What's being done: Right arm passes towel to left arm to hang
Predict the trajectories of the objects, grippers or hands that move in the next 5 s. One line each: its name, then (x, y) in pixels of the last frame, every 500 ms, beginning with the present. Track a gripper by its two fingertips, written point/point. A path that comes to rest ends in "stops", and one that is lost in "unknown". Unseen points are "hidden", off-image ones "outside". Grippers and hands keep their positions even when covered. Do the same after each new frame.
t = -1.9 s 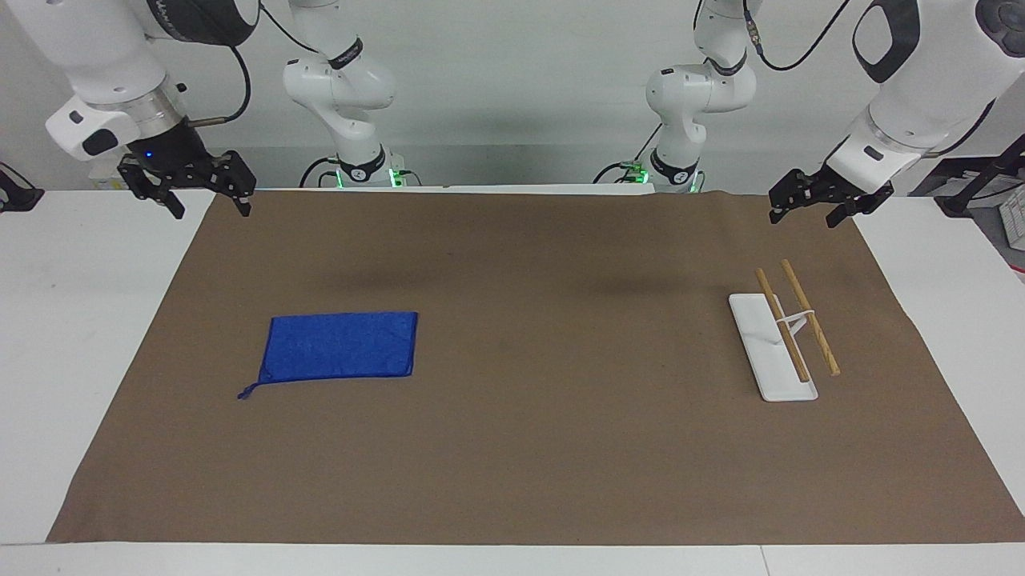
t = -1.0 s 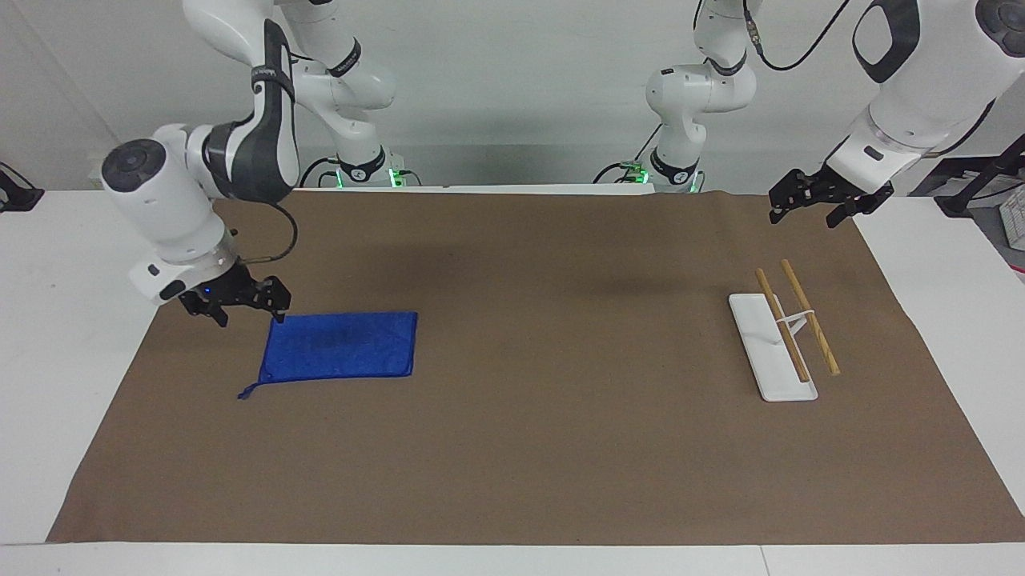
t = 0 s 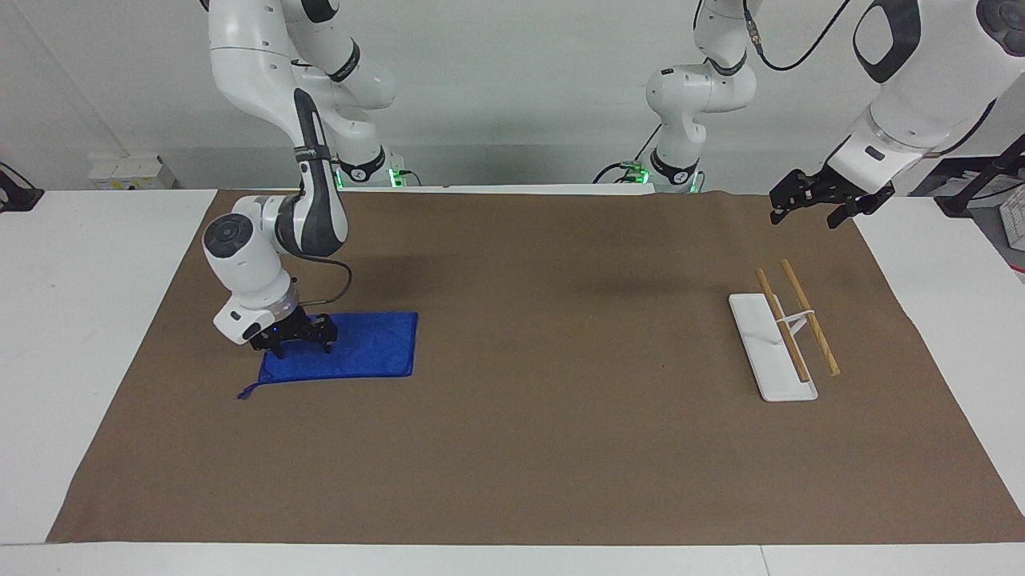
blue towel: (338, 346) (336, 347) (368, 344) (451, 325) (562, 297) (636, 270) (660, 254) (666, 248) (666, 248) (668, 248) (685, 257)
robot's left gripper: (777, 220)/(830, 222) (778, 220)/(831, 223) (778, 220)/(831, 223) (779, 228)/(820, 217) (760, 248)/(775, 220) (741, 275)/(728, 237) (709, 276)/(694, 238) (695, 269)/(682, 232) (699, 278)/(684, 250) (680, 265)/(680, 264) (707, 269)/(707, 269)
robot's right gripper: (282, 355)/(327, 350) (298, 357)/(311, 355) (328, 342)/(331, 343) (449, 305)/(451, 307) (556, 285)/(557, 287) (627, 260)/(627, 261) (653, 241)/(654, 243) stops

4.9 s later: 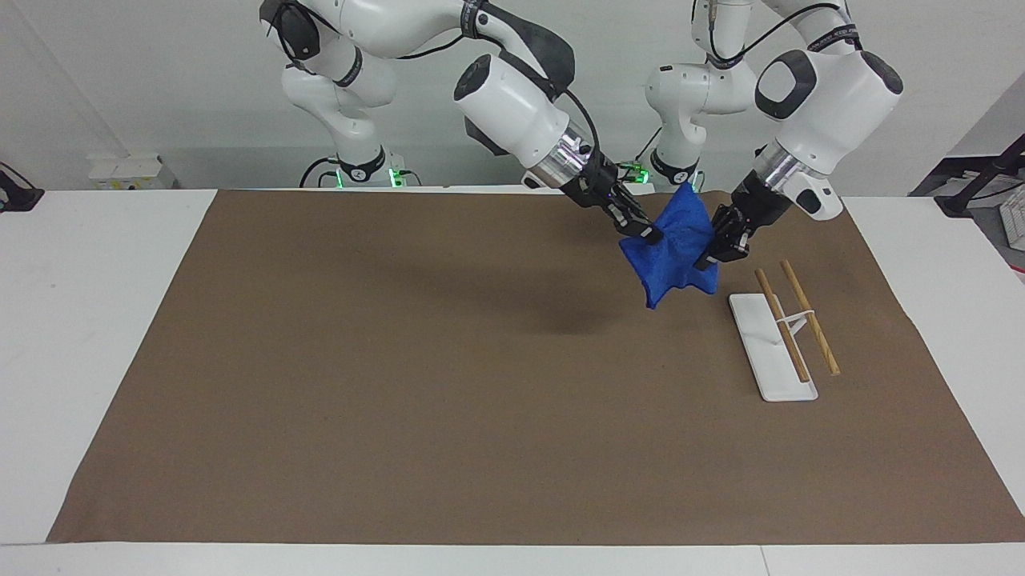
blue towel: (673, 250) (716, 277) (742, 289) (765, 319) (780, 340) (785, 342) (795, 333) (811, 329) (818, 328) (823, 325) (829, 322)
robot's left gripper: (699, 268)/(699, 267) (725, 271)/(725, 271) (772, 286)/(772, 285) (795, 318)/(795, 317) (806, 332)/(805, 331) (812, 338)/(811, 338) (841, 327)/(840, 327) (853, 320)/(852, 320) (856, 320)/(856, 319) (860, 316)/(861, 316) (867, 314)/(867, 313)
robot's right gripper: (657, 238)/(658, 240) (648, 231)/(659, 249) (557, 264)/(594, 270) (359, 284)/(407, 281) (223, 248)/(278, 248) (184, 220)/(244, 218) (164, 221)/(225, 219) stops

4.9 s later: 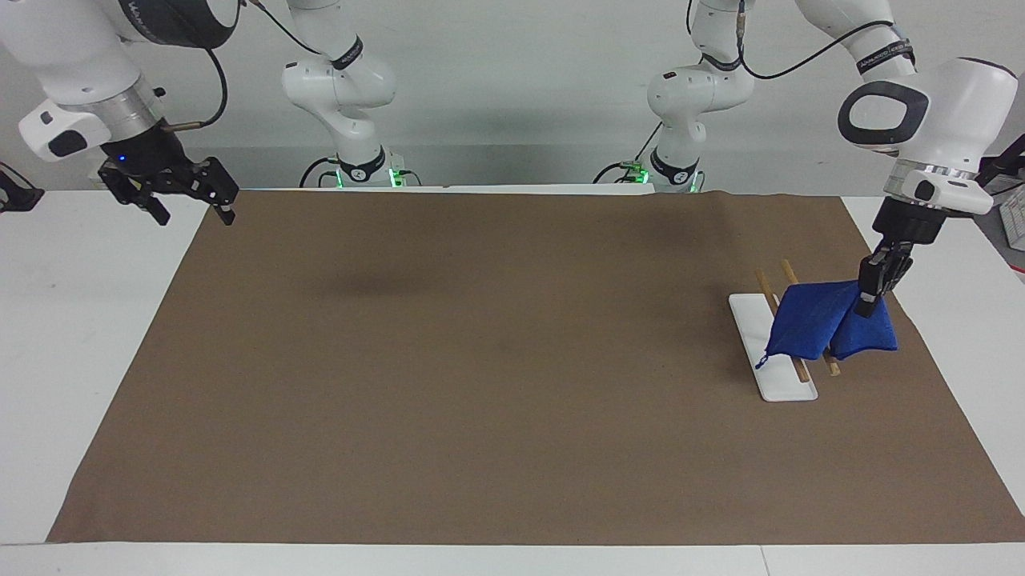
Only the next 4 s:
blue towel: (828, 322) (832, 322) (819, 324) (810, 323) (795, 332) stops
robot's left gripper: (867, 313)/(867, 313) (877, 315)/(877, 315) (866, 318)/(866, 318) (852, 308)/(851, 307) (877, 307)/(868, 289) (921, 298)/(922, 272) (844, 247)/(882, 231) (785, 219)/(837, 214) (788, 215)/(840, 212)

